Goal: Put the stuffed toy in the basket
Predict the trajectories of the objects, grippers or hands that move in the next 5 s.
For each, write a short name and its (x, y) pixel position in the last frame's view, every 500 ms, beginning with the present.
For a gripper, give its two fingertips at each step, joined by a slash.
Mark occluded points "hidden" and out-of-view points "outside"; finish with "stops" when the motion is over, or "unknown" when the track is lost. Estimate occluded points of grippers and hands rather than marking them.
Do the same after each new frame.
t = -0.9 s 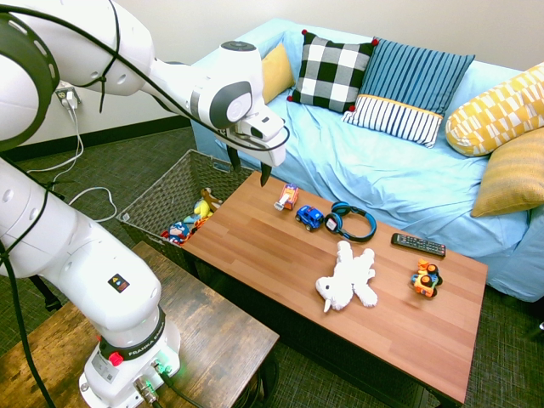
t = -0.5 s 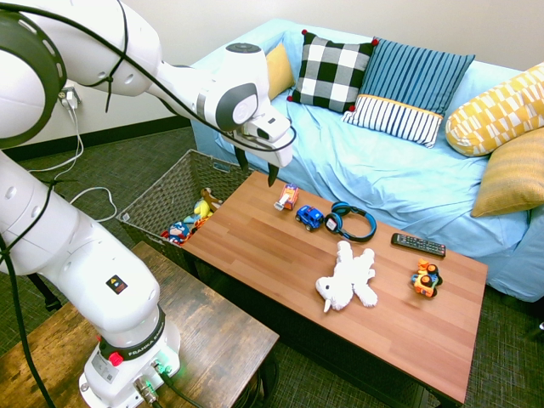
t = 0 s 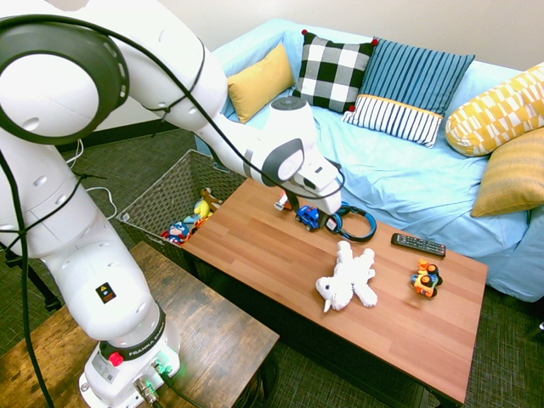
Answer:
white stuffed unicorn: (348, 279) (348, 279) (348, 279) (348, 278) (350, 276) (352, 274) (347, 243) (311, 183) (267, 157) (241, 158) (216, 158)
gripper: (319, 221)/(297, 207) (339, 257)/(319, 241) (344, 274)/(326, 257) (349, 285)/(332, 267) (352, 289)/(335, 271) (352, 282)/(342, 271) (352, 242)/(348, 238) (313, 174)/(310, 172) (263, 150)/(259, 148) (230, 134)/(227, 132) (205, 152)/(202, 150)

